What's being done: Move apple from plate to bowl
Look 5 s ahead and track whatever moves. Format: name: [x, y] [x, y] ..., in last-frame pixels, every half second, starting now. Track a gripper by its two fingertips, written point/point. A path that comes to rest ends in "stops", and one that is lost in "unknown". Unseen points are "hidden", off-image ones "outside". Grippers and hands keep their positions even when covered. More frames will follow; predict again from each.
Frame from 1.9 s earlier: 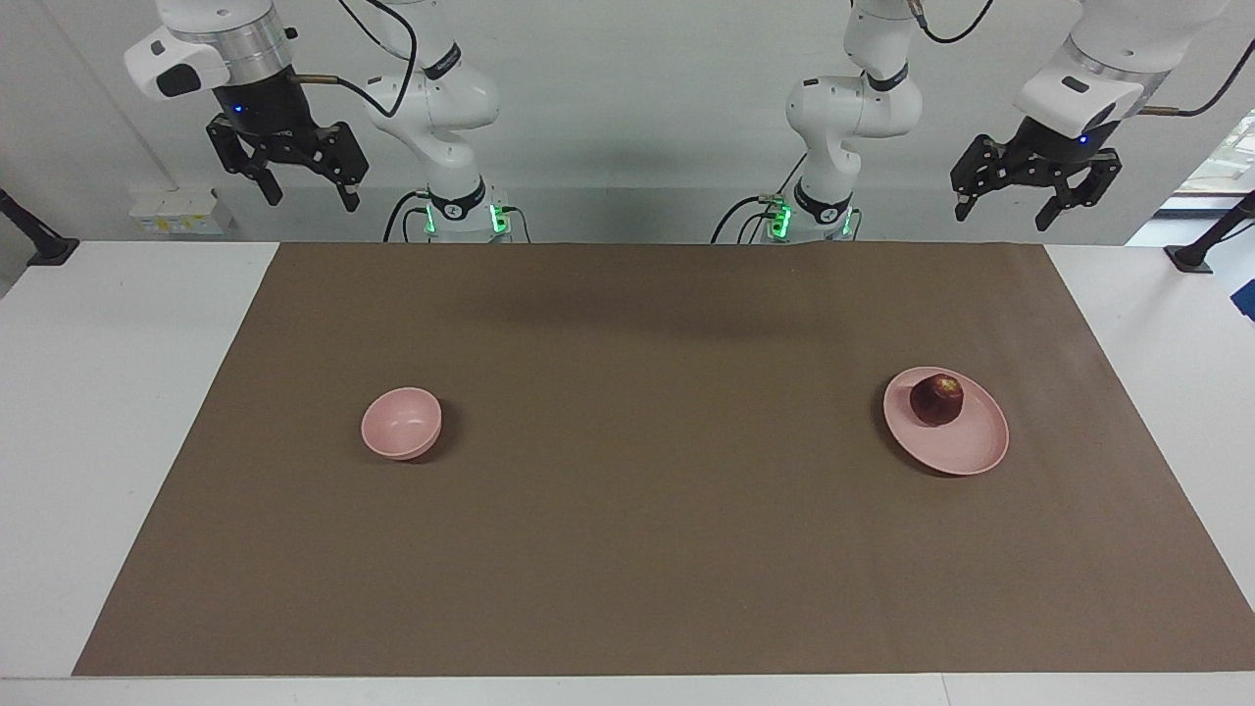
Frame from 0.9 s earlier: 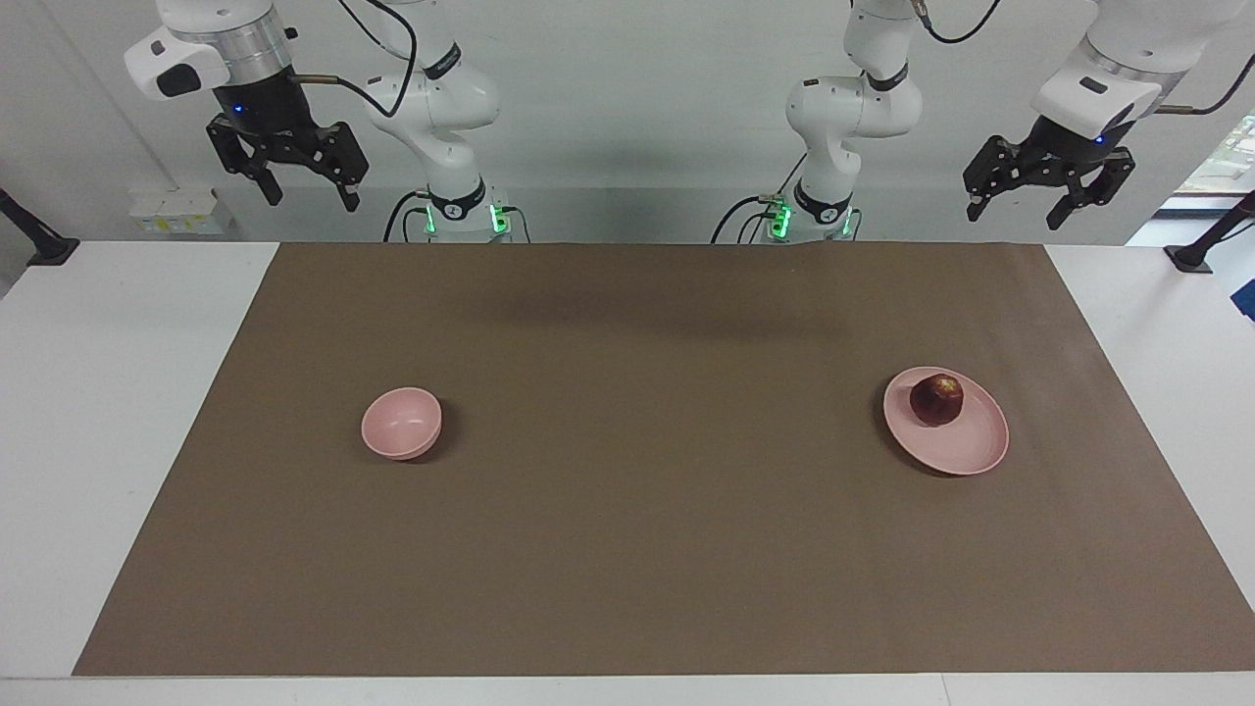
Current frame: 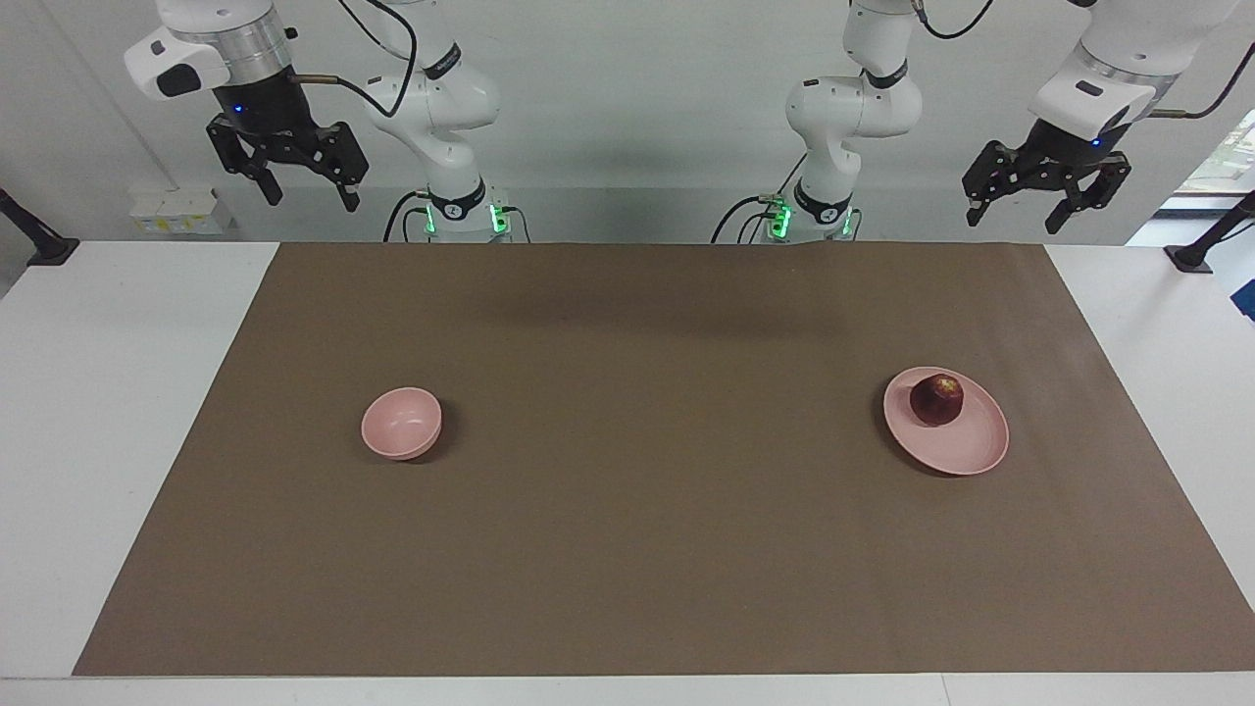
dark red apple: [937, 400] [937, 400] [937, 400] [937, 400] [937, 400] [936, 400] [931, 400] [931, 400] [935, 396] [937, 377] [868, 344]
robot's left gripper: [976, 221]/[1049, 226] [976, 222]/[1050, 227] [966, 251]/[1036, 257] [934, 316]/[999, 322] [924, 350]/[984, 356] [911, 396]/[966, 400] [905, 401]/[955, 405] [909, 403]/[951, 406] [910, 403]/[951, 407] [920, 381]/[964, 386] [855, 338]/[898, 349]

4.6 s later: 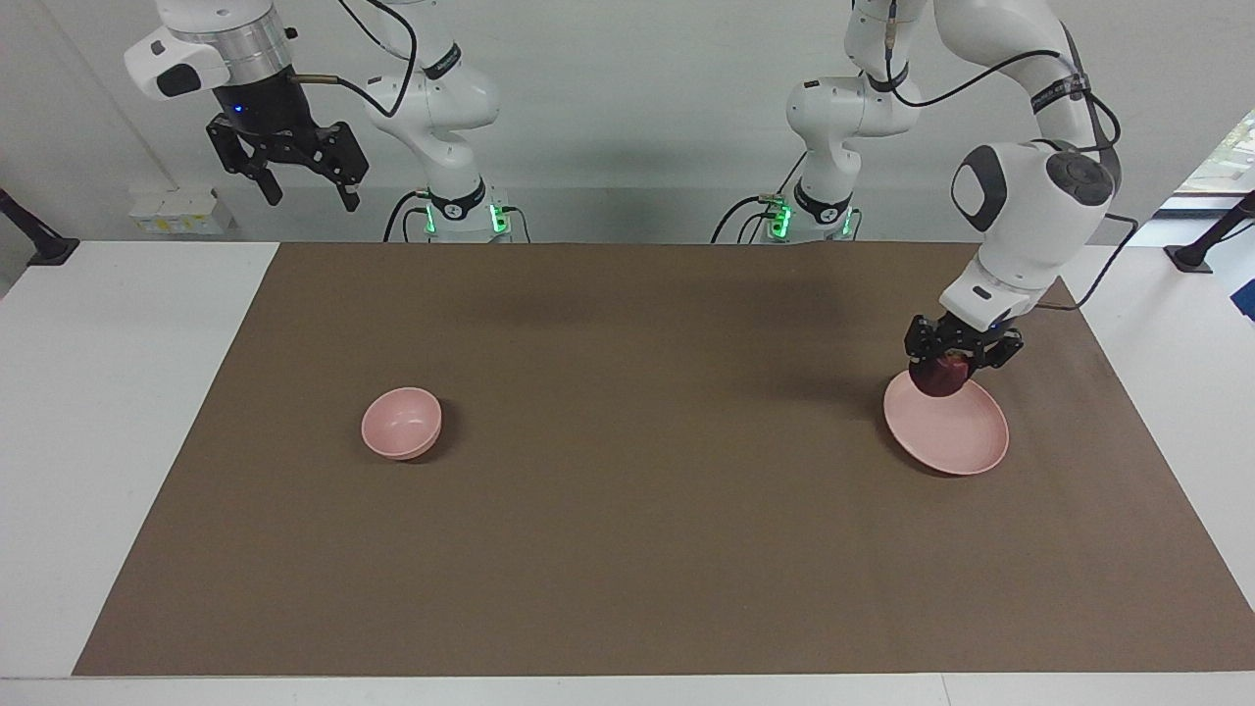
dark red apple: [937, 371] [857, 339] [822, 331] [737, 308] [720, 308] [694, 312] [686, 308] stops
robot's left gripper: [917, 373]/[961, 378] [837, 336]/[879, 347] [759, 313]/[794, 329] [719, 300]/[749, 320] [705, 298]/[731, 320] [681, 300]/[705, 324] [674, 296]/[699, 320] stops
robot's right gripper: [279, 200]/[351, 206] [279, 200]/[351, 206] [288, 201]/[360, 206] [360, 269]/[421, 269] [506, 287]/[548, 305] [577, 291]/[585, 330] [640, 292]/[644, 334] [663, 293]/[671, 334] [675, 286]/[686, 327] stops

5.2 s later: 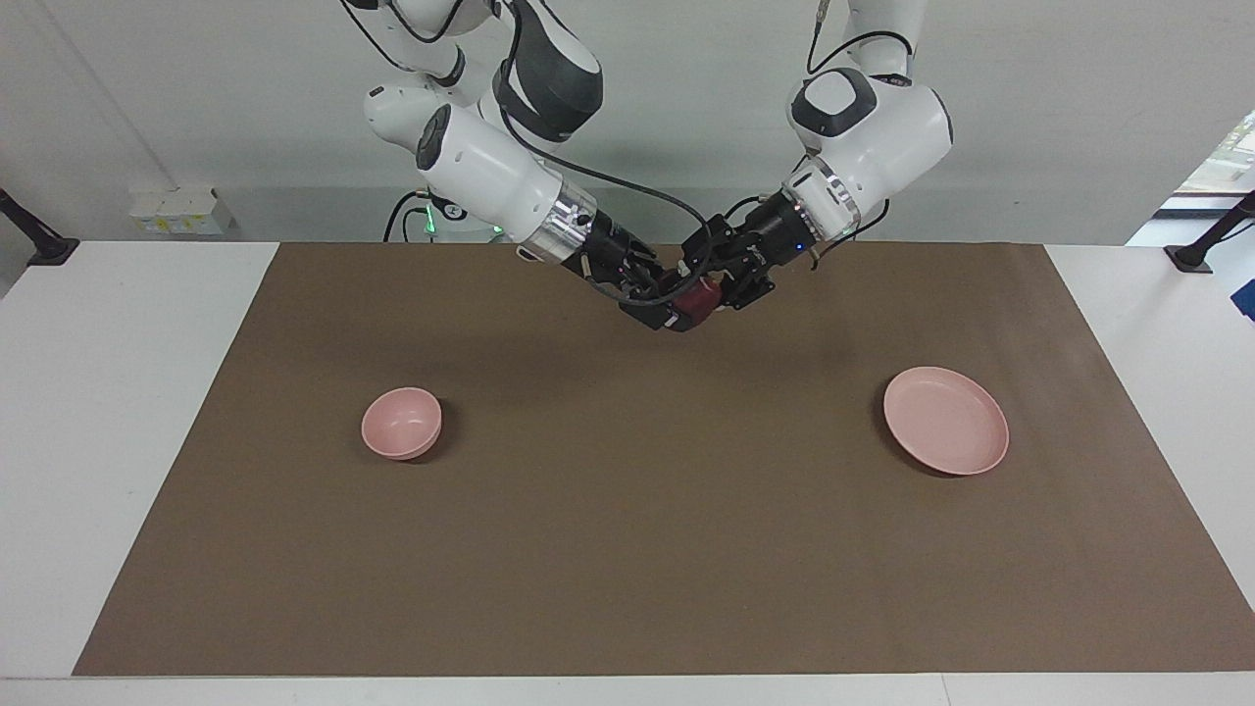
dark red apple: [688, 298] [686, 298] [561, 303] [512, 312] [399, 343] [378, 391] [391, 423] [396, 426] stops
robot's left gripper: [668, 290]/[693, 314] [664, 274]/[697, 308] [680, 284]/[714, 317] [695, 300]/[743, 327] [768, 318]/[826, 333] [817, 323]/[879, 333] [859, 333]/[920, 337] [878, 319]/[941, 322] [894, 272]/[962, 276] [906, 238]/[975, 243] [911, 237]/[981, 241]
robot's right gripper: [678, 292]/[687, 325] [632, 296]/[639, 331] [549, 300]/[560, 332] [466, 316]/[487, 340] [381, 342]/[416, 355] [354, 389]/[397, 395] [376, 425]/[420, 431] [379, 425]/[420, 431] [379, 427]/[420, 434] [370, 426]/[421, 435] [354, 399]/[411, 406]

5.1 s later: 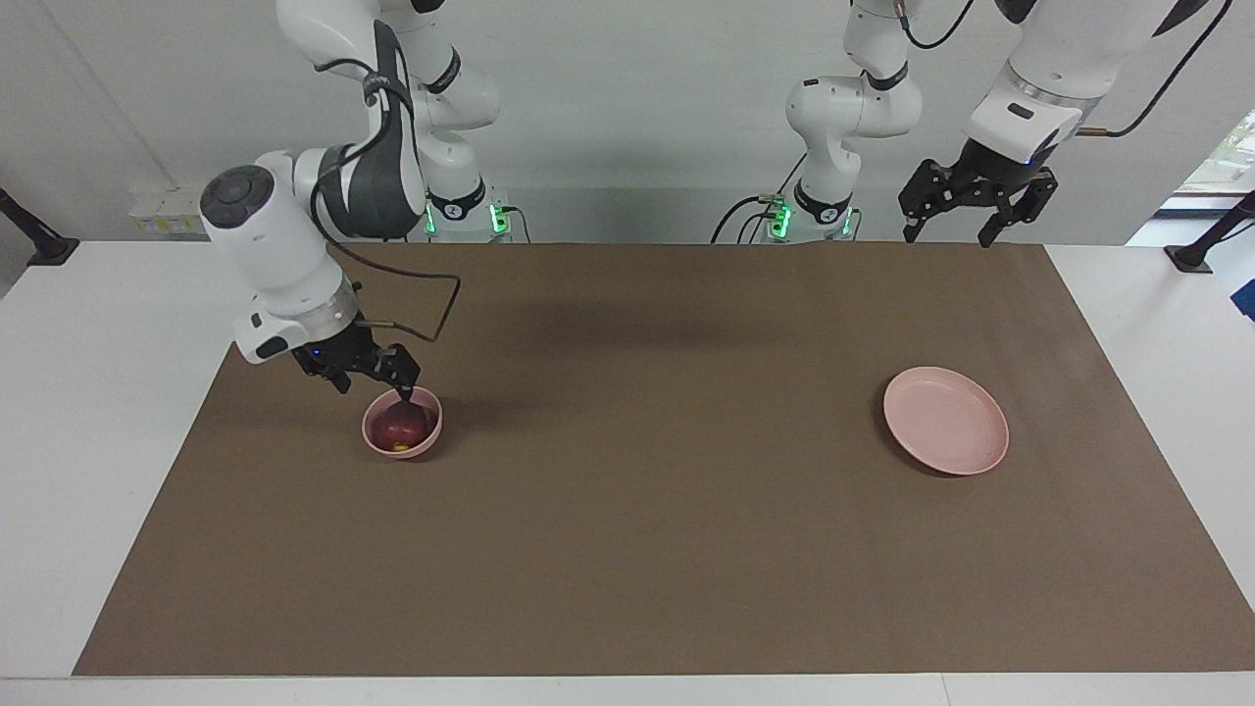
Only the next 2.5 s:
robot's left gripper: [913, 238]/[983, 241] [922, 239]/[993, 240] [947, 240]/[1018, 242] stops
robot's right gripper: [348, 386]/[407, 393] [293, 256]/[361, 263] [281, 194]/[350, 200] stops

